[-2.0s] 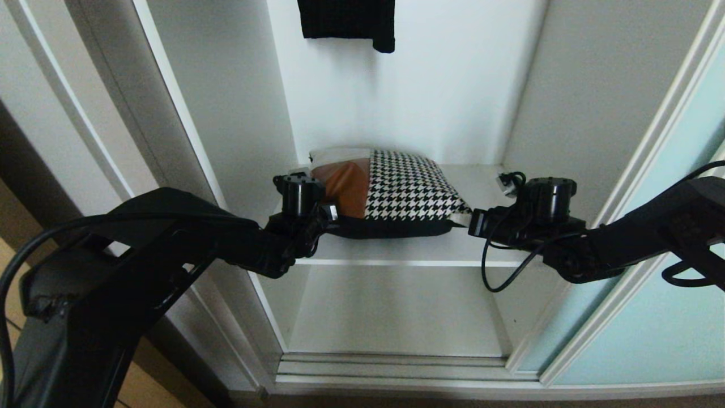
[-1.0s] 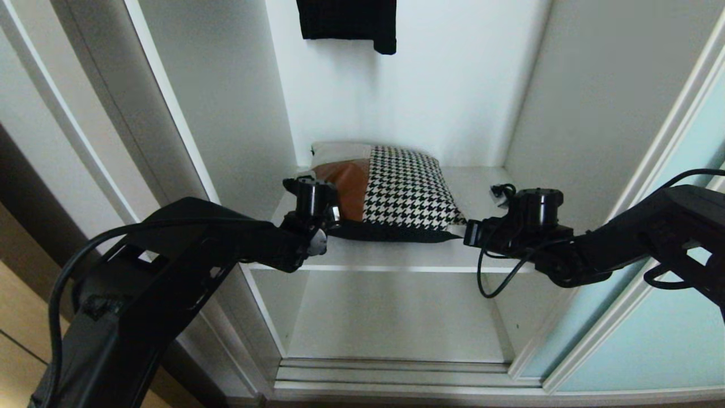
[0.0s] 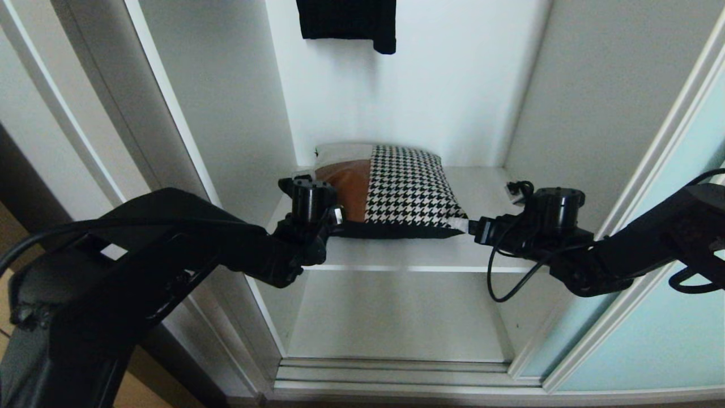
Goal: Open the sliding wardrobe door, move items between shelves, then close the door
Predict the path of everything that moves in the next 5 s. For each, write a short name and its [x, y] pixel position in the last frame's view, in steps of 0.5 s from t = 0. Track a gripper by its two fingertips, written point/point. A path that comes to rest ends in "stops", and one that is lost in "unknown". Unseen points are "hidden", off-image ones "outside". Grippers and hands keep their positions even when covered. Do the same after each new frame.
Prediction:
robot's left gripper: [300, 211]/[338, 205] [289, 200]/[334, 193] [273, 181]/[283, 179] [184, 184]/[185, 184] [76, 243]/[78, 243] outside outside outside outside outside outside
robot's right gripper: [449, 216]/[472, 221] [455, 214]/[482, 220] [489, 214]/[504, 218] [541, 223]/[541, 223] [607, 260]/[607, 260] [682, 314]/[682, 314] outside outside outside outside outside

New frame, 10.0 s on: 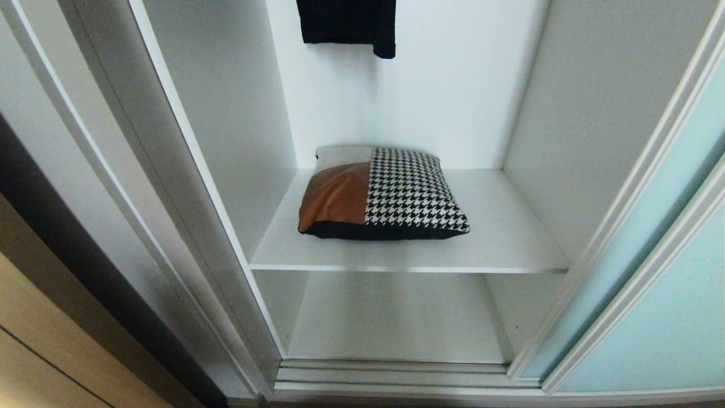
brown and houndstooth cushion: [382, 194] [382, 194] [382, 194] [382, 194] [381, 188] [380, 181] [380, 176] stops
light blue sliding wardrobe door: [666, 314] [666, 314] [666, 314] [666, 314] [664, 294] [662, 270] [660, 255] stops

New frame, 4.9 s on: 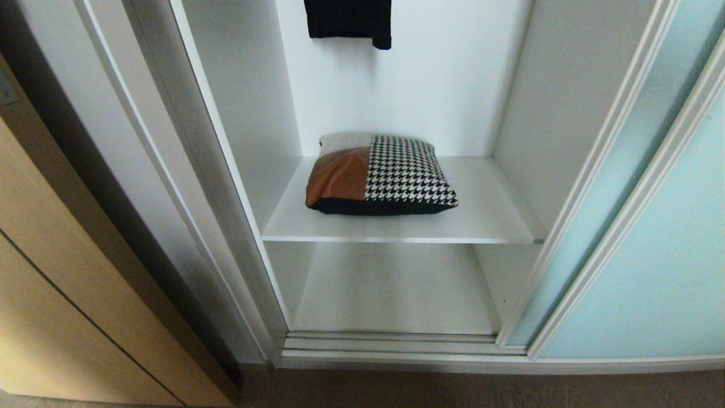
robot's right gripper: outside outside outside outside outside [724, 140]/[724, 140] [721, 135]/[722, 135] [706, 135]/[707, 135] [691, 139]/[692, 140] [688, 140]/[688, 140] [668, 138]/[669, 138]

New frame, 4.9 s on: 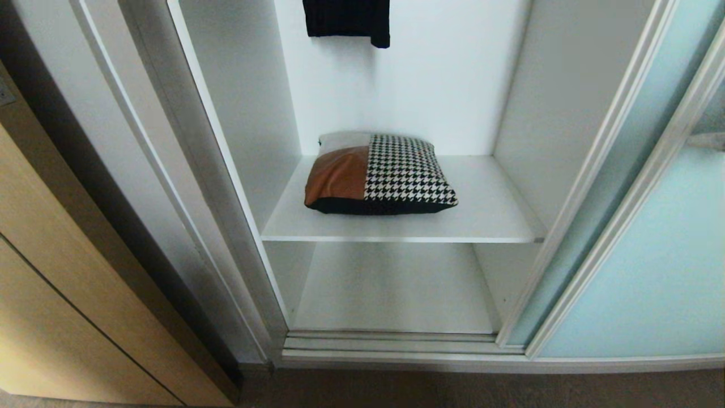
light blue sliding wardrobe door: [658, 249] [648, 227] [638, 209] [628, 200] [622, 196] [618, 194] [615, 193] [612, 191] [598, 186] [578, 181] [567, 178]
robot's right gripper: [675, 138]/[676, 138] [638, 138]/[638, 138] [601, 140]/[602, 140] [612, 135]/[613, 135] [589, 127]/[590, 127] [570, 130]/[571, 130] [552, 120]/[553, 120] [539, 122]/[540, 122] [483, 126]/[484, 126] [444, 130]/[445, 130] [470, 119]/[471, 119]

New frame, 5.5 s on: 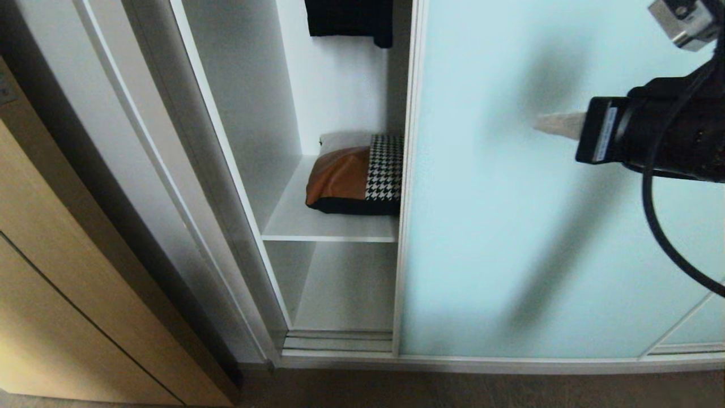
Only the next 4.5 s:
robot's left gripper: outside outside outside outside outside outside outside outside [145, 57]/[145, 57] [312, 109]/[312, 109]
robot's right gripper: [544, 112]/[545, 112] [717, 188]/[718, 188] outside outside stops

